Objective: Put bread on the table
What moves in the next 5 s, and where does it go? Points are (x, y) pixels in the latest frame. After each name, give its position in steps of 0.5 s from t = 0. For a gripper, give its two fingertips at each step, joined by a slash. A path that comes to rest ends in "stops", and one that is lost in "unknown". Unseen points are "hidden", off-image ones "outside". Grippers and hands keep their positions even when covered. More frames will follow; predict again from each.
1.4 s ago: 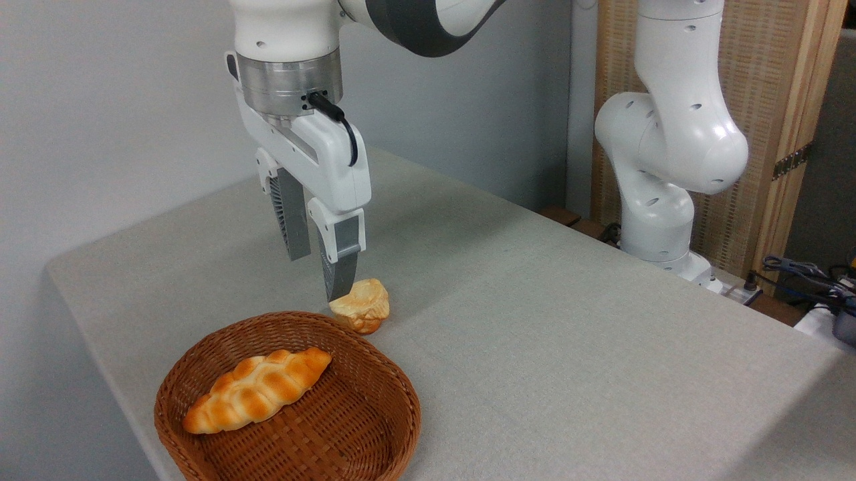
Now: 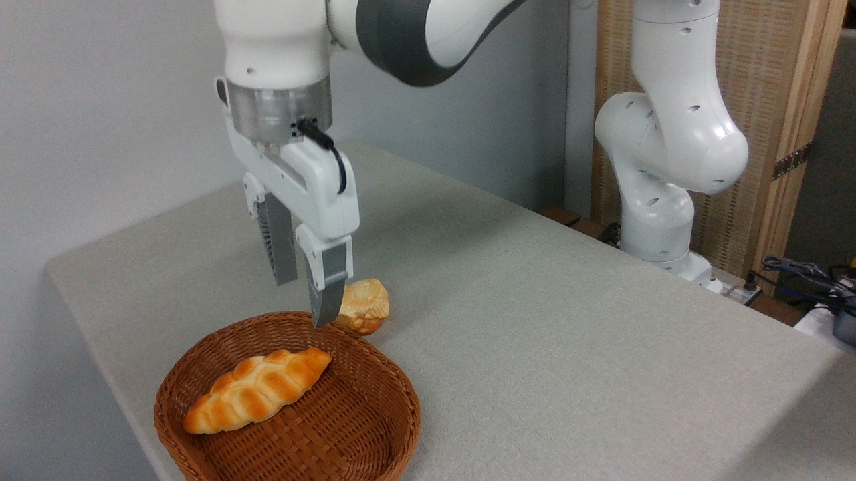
long braided bread: (257, 390) (257, 390) (254, 389) (251, 387) (249, 385) (247, 383) (253, 347) (314, 309) (390, 284) (417, 288) (425, 307)
robot gripper: (286, 282)/(322, 325) (263, 320)/(302, 365) (255, 344)/(293, 388) (251, 366)/(286, 406) (249, 370)/(277, 402) (248, 369)/(267, 391) (257, 331)/(276, 352) (313, 292)/(333, 313) (387, 266)/(408, 288) (412, 266)/(435, 289) (408, 261)/(443, 298)

